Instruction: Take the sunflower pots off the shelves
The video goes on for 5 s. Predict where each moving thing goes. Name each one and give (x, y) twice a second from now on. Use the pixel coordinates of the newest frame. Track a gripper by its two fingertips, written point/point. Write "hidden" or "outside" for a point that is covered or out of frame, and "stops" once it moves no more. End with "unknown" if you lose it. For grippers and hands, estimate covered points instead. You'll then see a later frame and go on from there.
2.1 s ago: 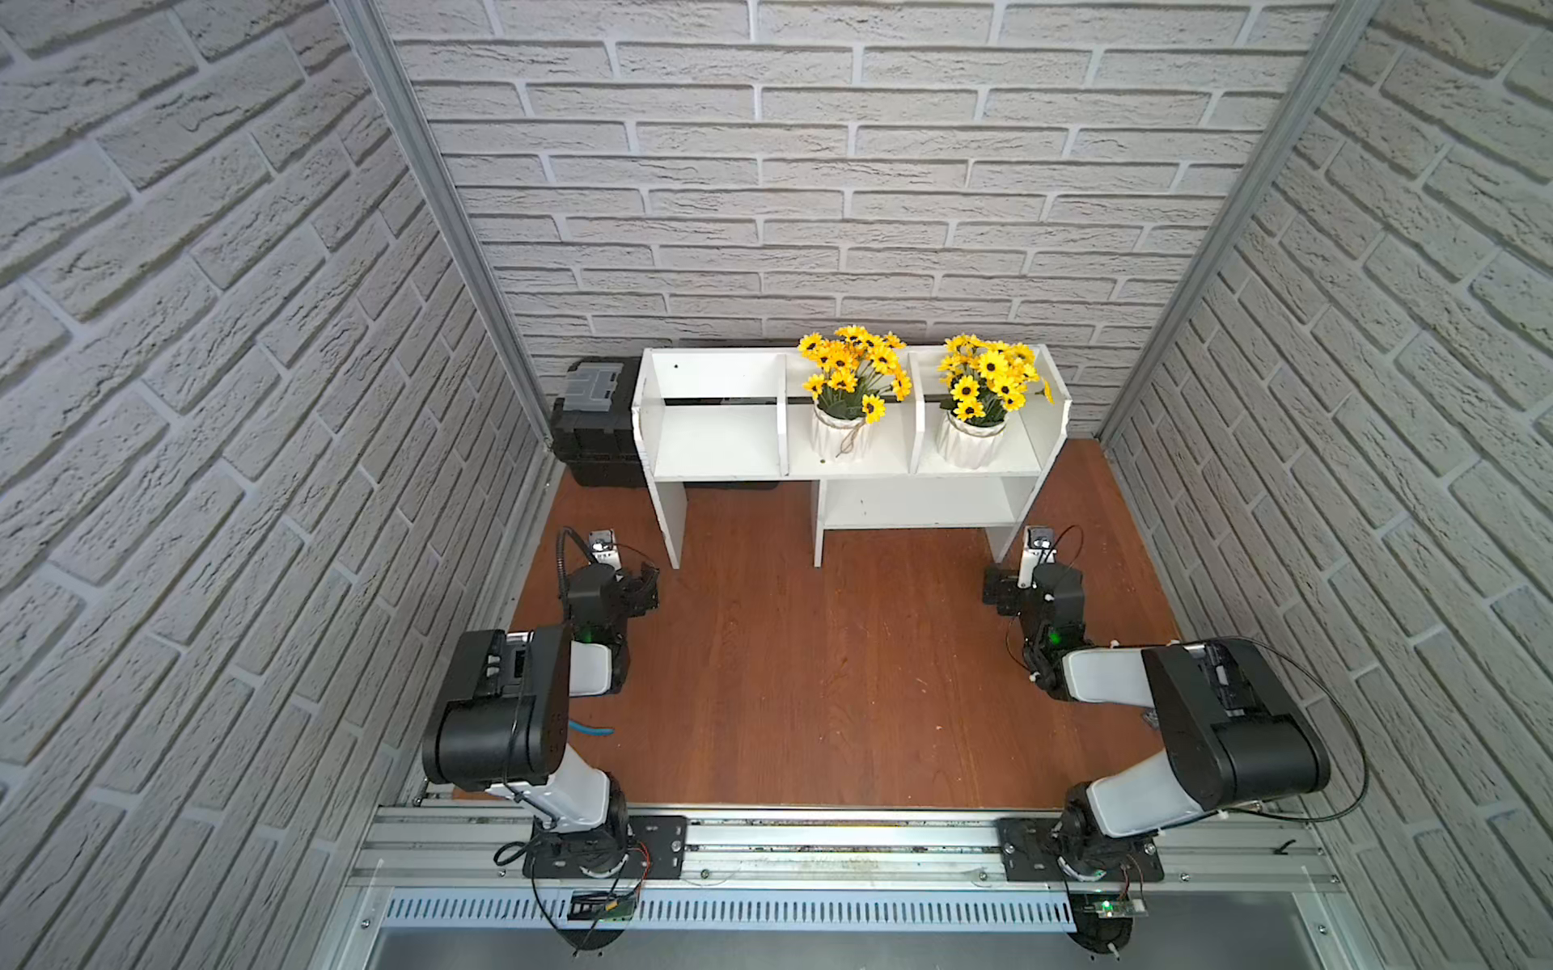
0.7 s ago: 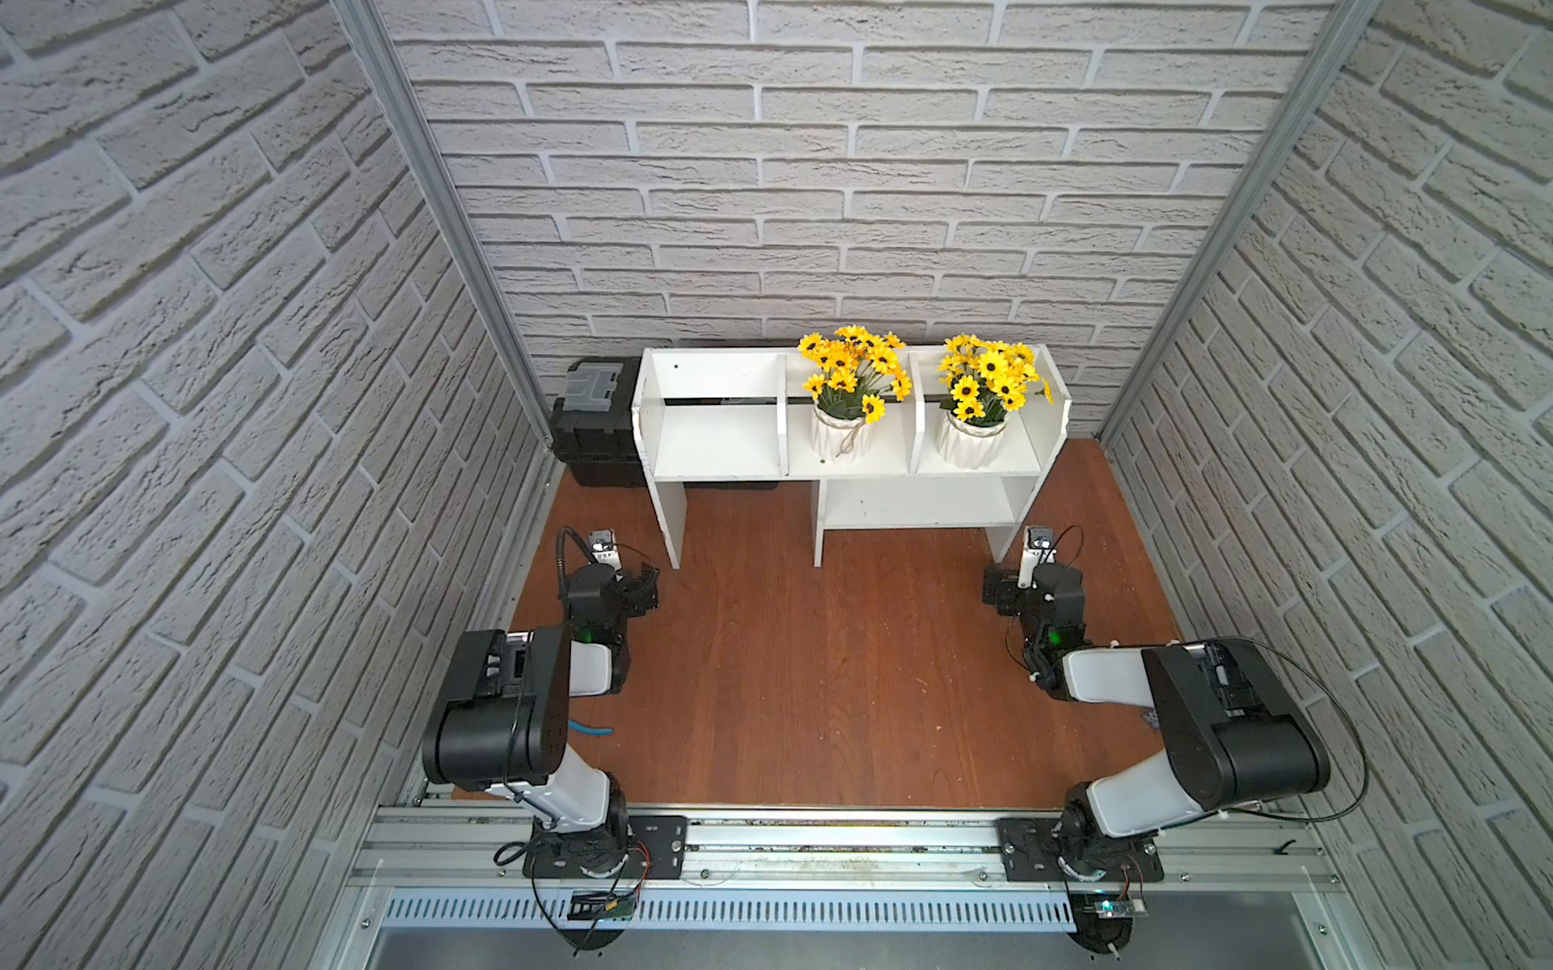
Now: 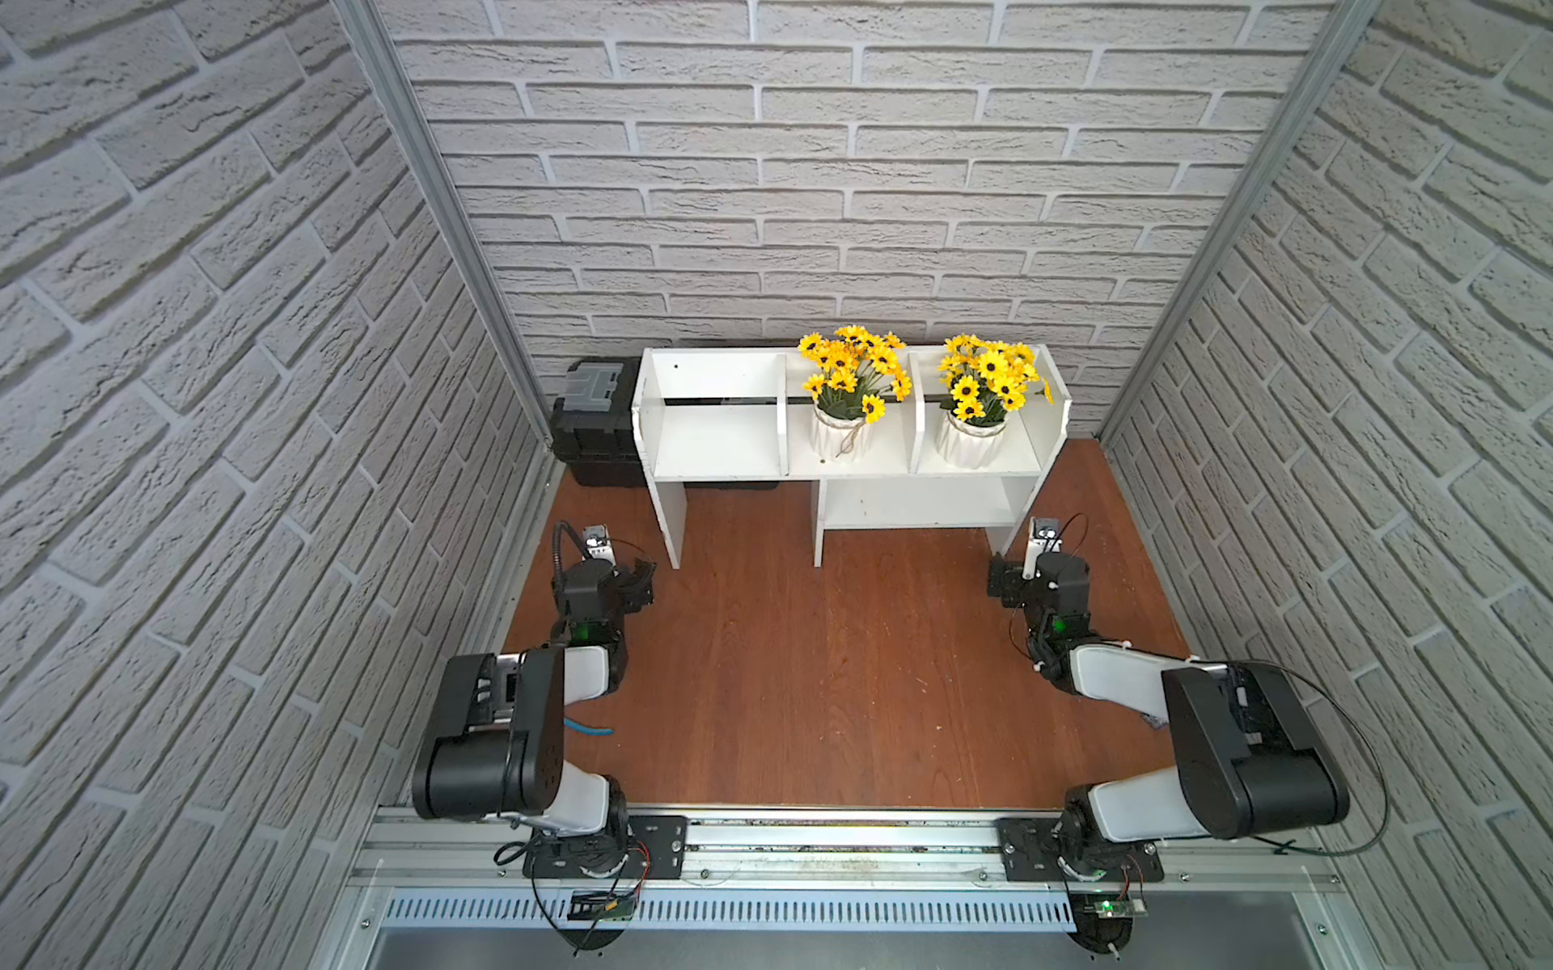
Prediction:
robot's left gripper: (576, 572)/(635, 563) (546, 520)/(609, 491) (649, 504)/(713, 494) (702, 513)/(765, 518) (715, 526)/(776, 535) (714, 525)/(775, 535) (723, 526)/(783, 539) stops
robot's right gripper: (1001, 551)/(1060, 555) (1021, 501)/(1084, 515) (952, 540)/(1015, 537) (956, 511)/(1024, 501) (943, 481)/(1010, 470) (950, 457)/(1013, 451) (943, 443)/(1004, 438) (943, 436)/(1002, 431) stops

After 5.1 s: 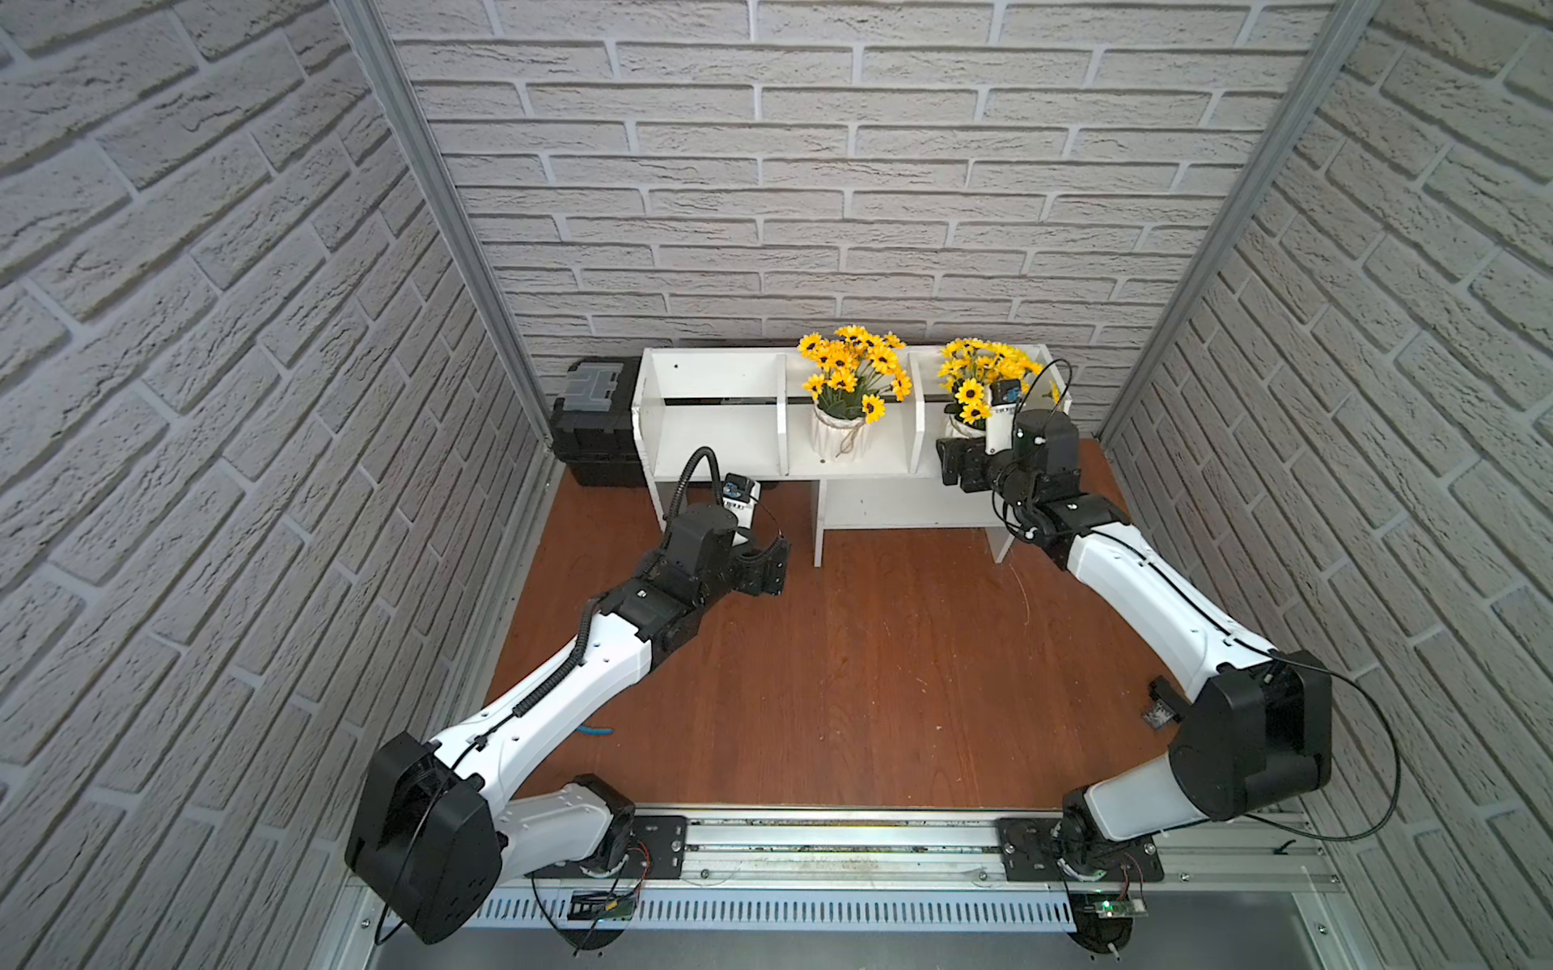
yellow sunflower pot: (985, 398) (1005, 398) (993, 423) (946, 472) (884, 525) (838, 557) (792, 589) (768, 599) stops
robot's left gripper: (729, 532)/(789, 547) (731, 532)/(790, 548) (728, 527)/(788, 545) (709, 521)/(770, 535) (703, 517)/(764, 531) (695, 514)/(756, 526) (686, 493)/(750, 506) stops
robot's right gripper: (945, 438)/(999, 432) (956, 443)/(1013, 435) (946, 477)/(998, 460) (905, 550)/(948, 516) (859, 593)/(894, 555) (818, 626)/(848, 585) (781, 658)/(808, 616) (768, 658)/(795, 618) (750, 645)/(778, 606) stops

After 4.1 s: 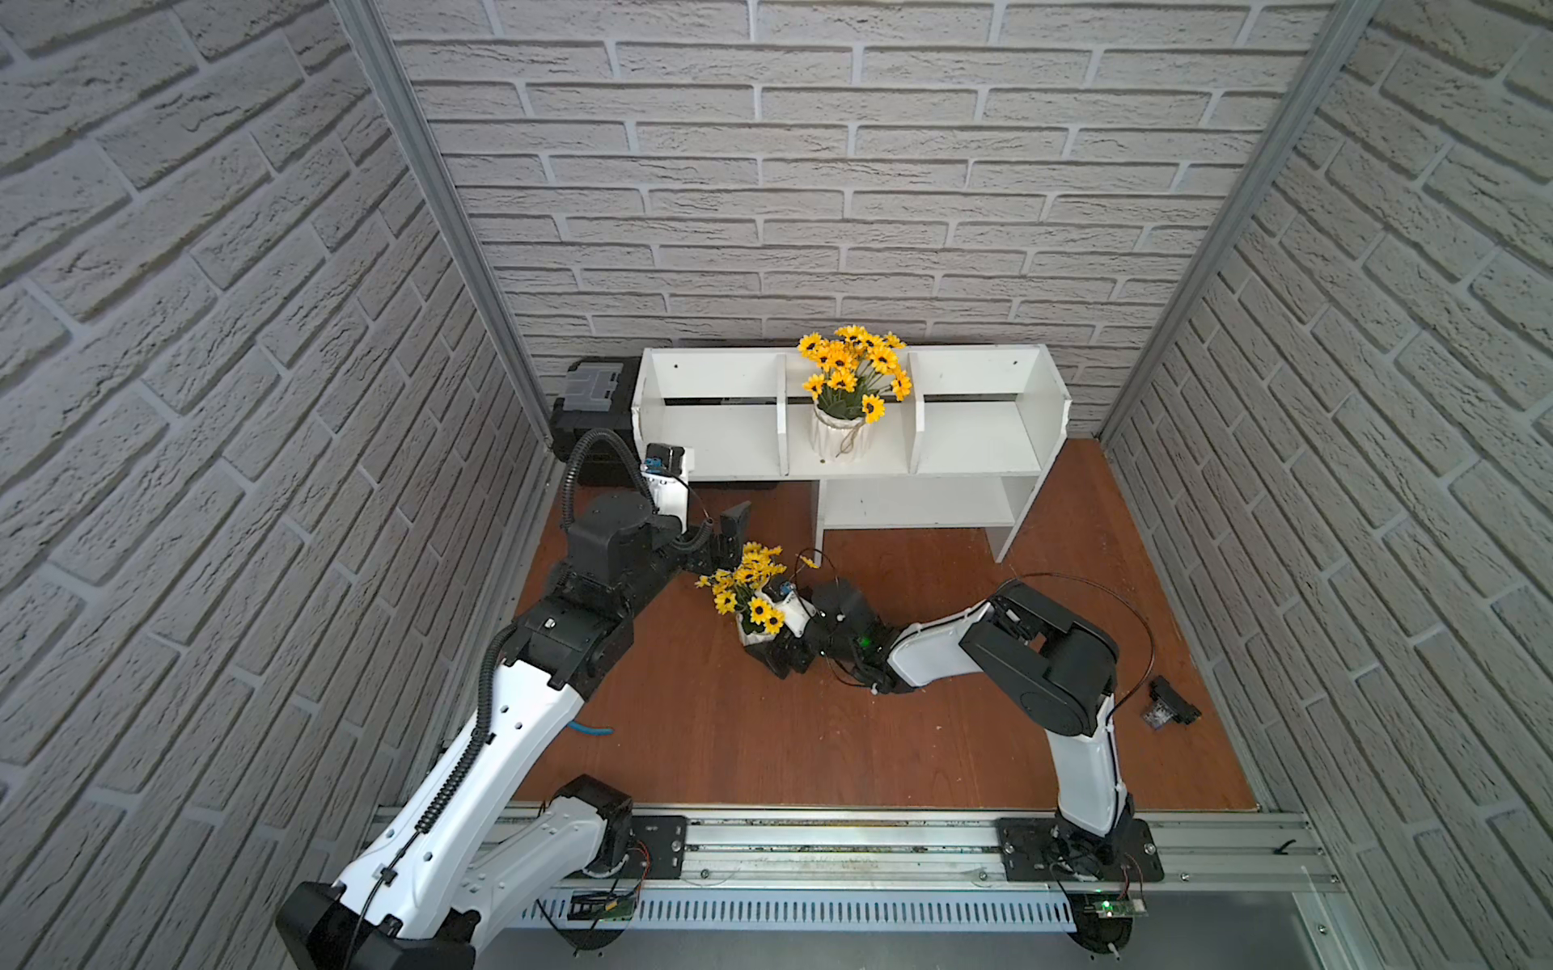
robot's left gripper: (682, 494)/(747, 507) (683, 497)/(747, 510) (683, 497)/(747, 510) (682, 498)/(747, 512) (701, 492)/(767, 508) (756, 492)/(821, 517) (782, 495)/(845, 522) (813, 473)/(875, 500) (827, 456)/(889, 478) (830, 441)/(893, 458) (817, 416)/(881, 429)
robot's right gripper: (747, 643)/(775, 604) (748, 646)/(778, 604) (753, 646)/(783, 603) (766, 636)/(799, 588) (805, 585)/(851, 537) (872, 521)/(936, 494) (951, 498)/(1025, 493) (977, 523)/(1051, 522) (974, 533)/(1046, 532) (971, 544)/(1042, 542) (970, 547)/(1041, 544)

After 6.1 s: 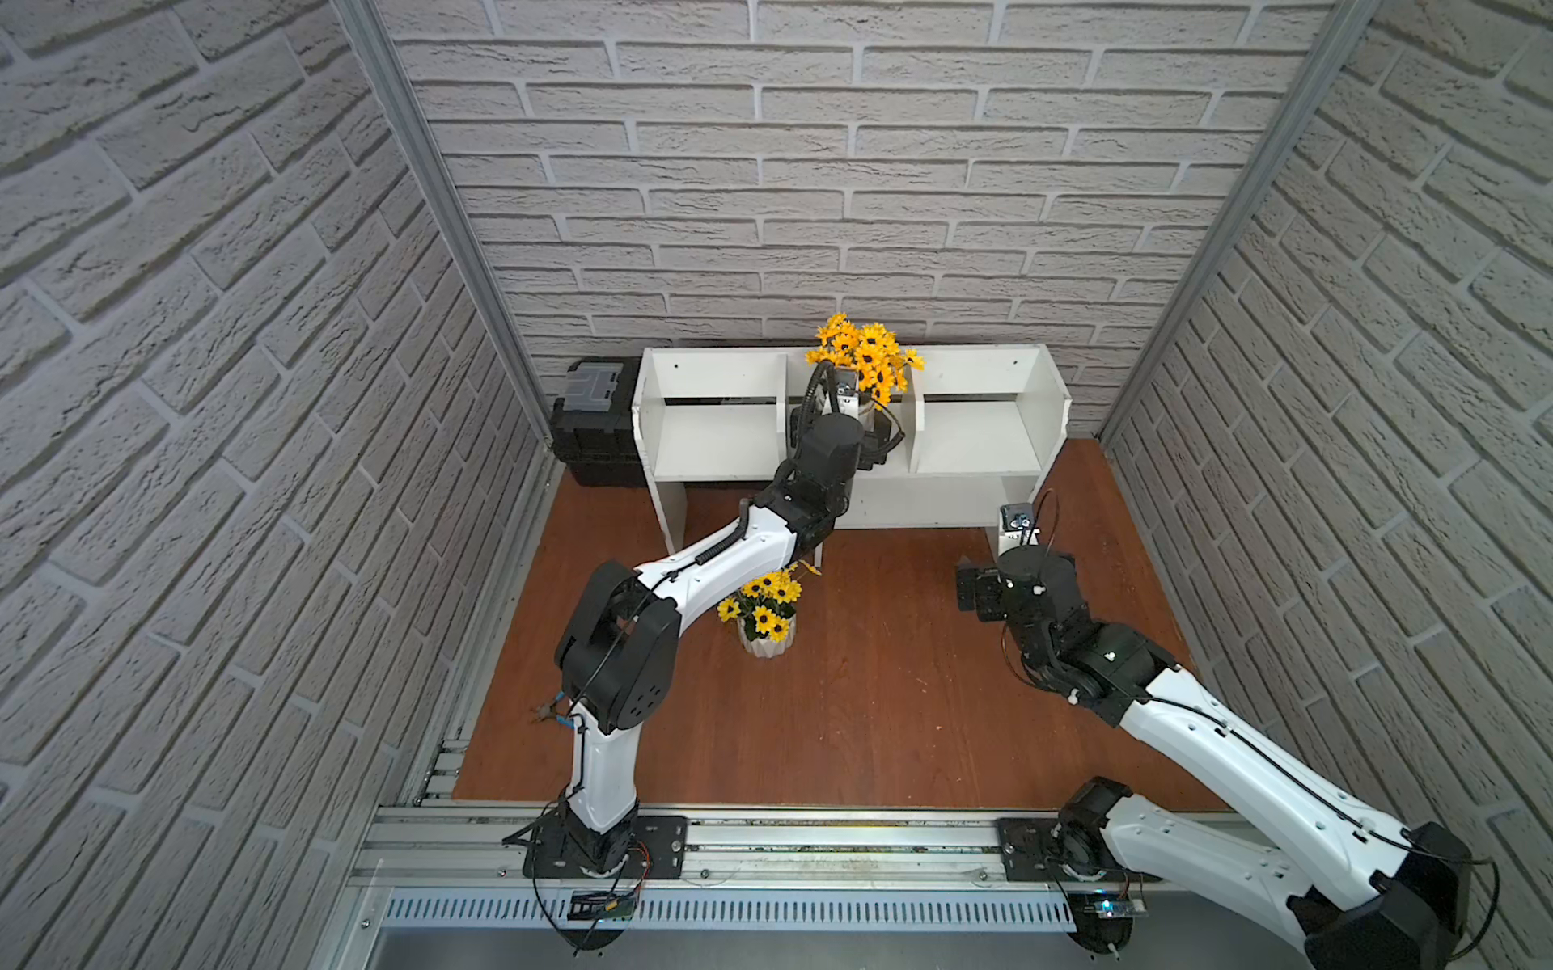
orange-yellow sunflower pot: (861, 376) (861, 376) (863, 376) (874, 378) (888, 376) (889, 361) (899, 404) (914, 474) (940, 543) (952, 589) (949, 609)
robot's left gripper: (817, 403)/(877, 410) (819, 402)/(878, 409) (822, 402)/(881, 410) (827, 403)/(886, 414) (835, 402)/(895, 419) (831, 384)/(896, 406) (841, 416)/(905, 448) (857, 495)/(910, 531) (896, 551)/(942, 598) (898, 589)/(939, 638) (901, 602)/(940, 648)
robot's right gripper: (965, 558)/(1034, 553) (964, 557)/(1032, 553) (966, 556)/(1035, 553) (970, 555)/(1038, 553) (970, 554)/(1038, 553) (975, 554)/(1042, 555) (1013, 549)/(1080, 562) (1006, 553)/(1071, 559) (1053, 558)/(1125, 577) stops

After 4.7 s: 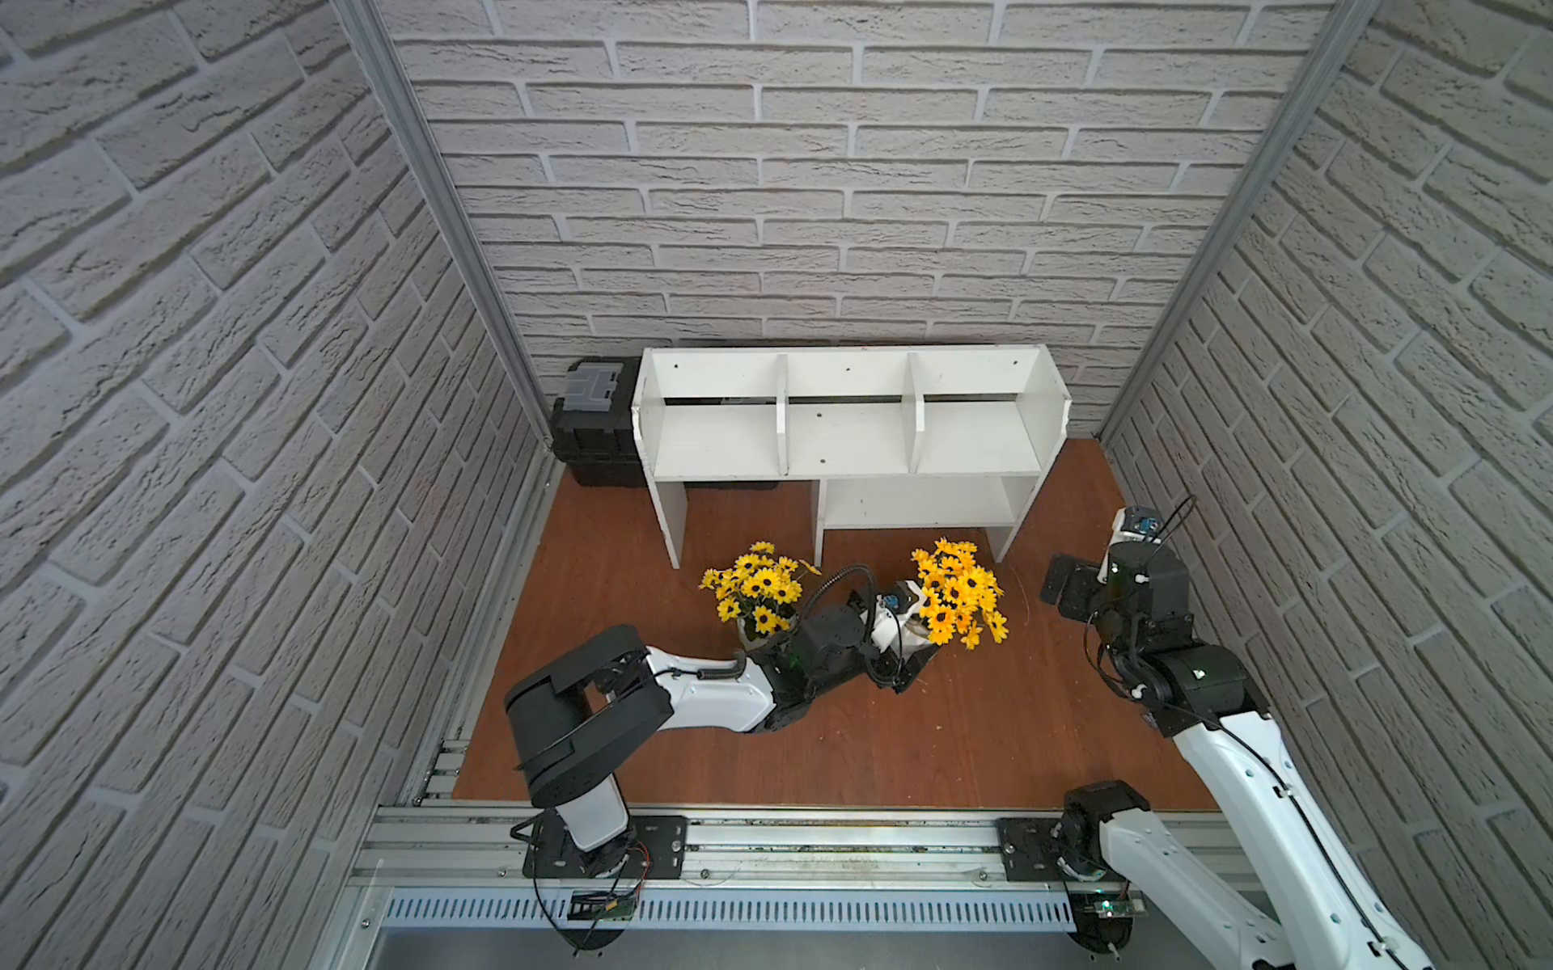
orange-yellow sunflower pot: (949, 599) (949, 618) (950, 622) (937, 622) (922, 623) stops
robot's left gripper: (898, 597)/(938, 645) (902, 613)/(940, 659) (901, 615)/(941, 659) (894, 617)/(935, 659) (888, 617)/(932, 661) (884, 614)/(929, 658) (877, 606)/(922, 657) (841, 557)/(897, 602) (767, 487)/(833, 513) (637, 471)/(710, 469) (581, 507)/(651, 495)
robot's right gripper: (1056, 558)/(1127, 577) (1050, 558)/(1120, 577) (1046, 557)/(1115, 574) (1043, 557)/(1112, 574) (1042, 557)/(1111, 574) (1039, 557)/(1107, 573) (1034, 557)/(1101, 572) (1019, 556)/(1084, 566) (1003, 534)/(1066, 536) (1003, 514)/(1068, 513) (1001, 520)/(1065, 518)

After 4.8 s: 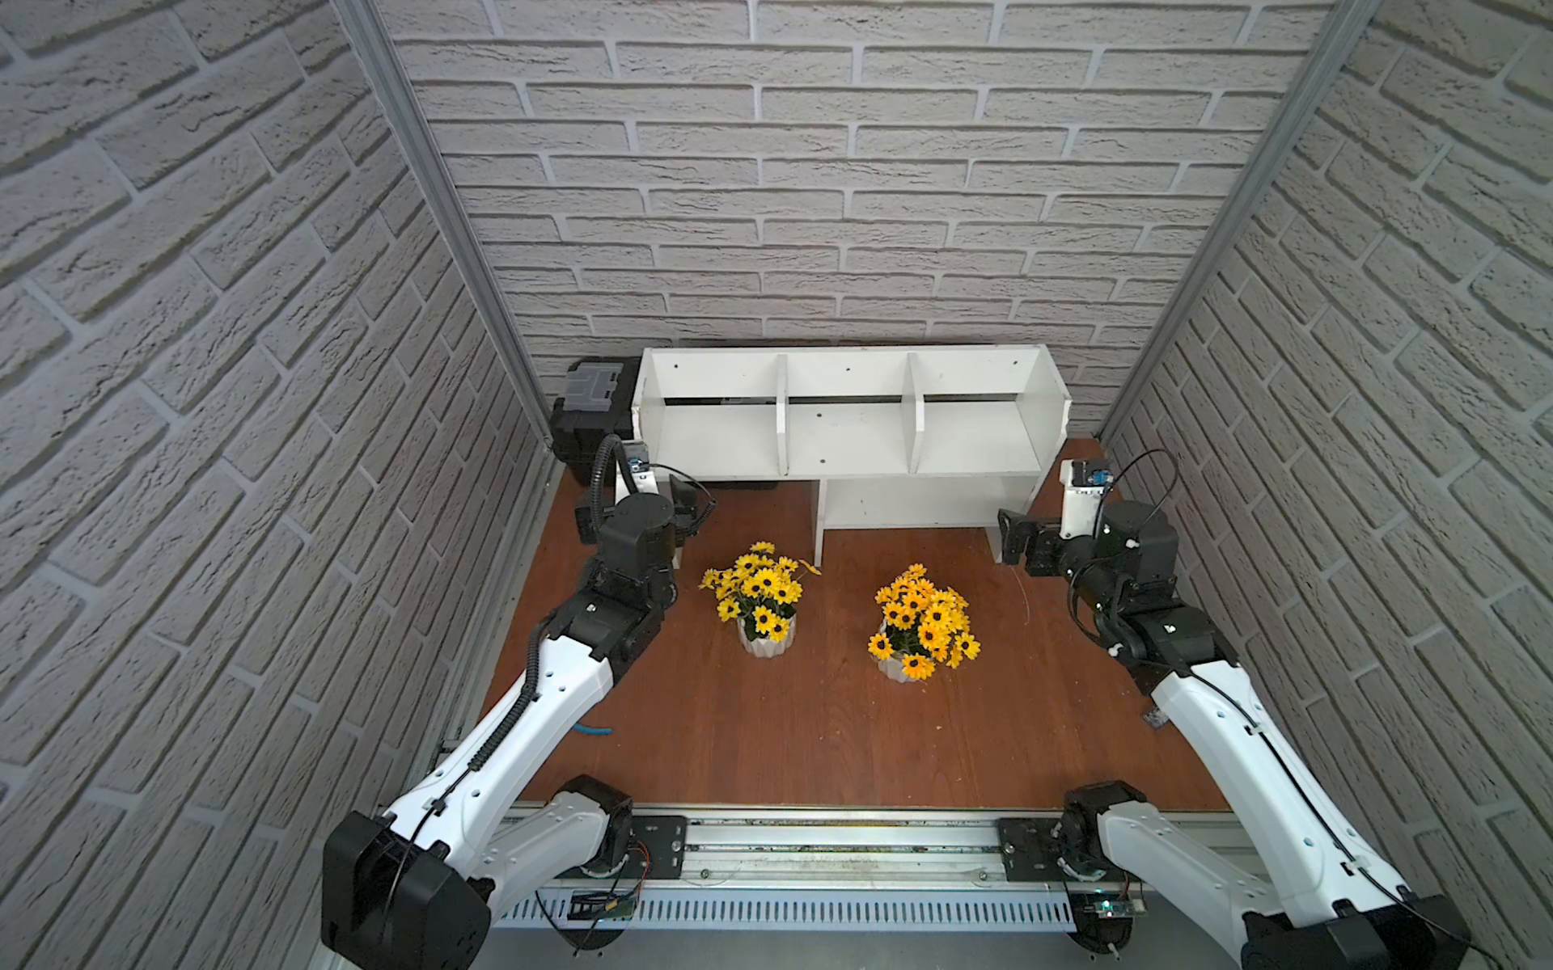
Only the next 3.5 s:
robot's left gripper: (596, 489)/(668, 480) (573, 537)/(641, 525) (567, 563)/(630, 550) (576, 571)/(635, 563) (584, 561)/(642, 555) stops
robot's right gripper: (1003, 512)/(1068, 511) (997, 531)/(1060, 528) (991, 547)/(1052, 546) (985, 554)/(1044, 552) stops

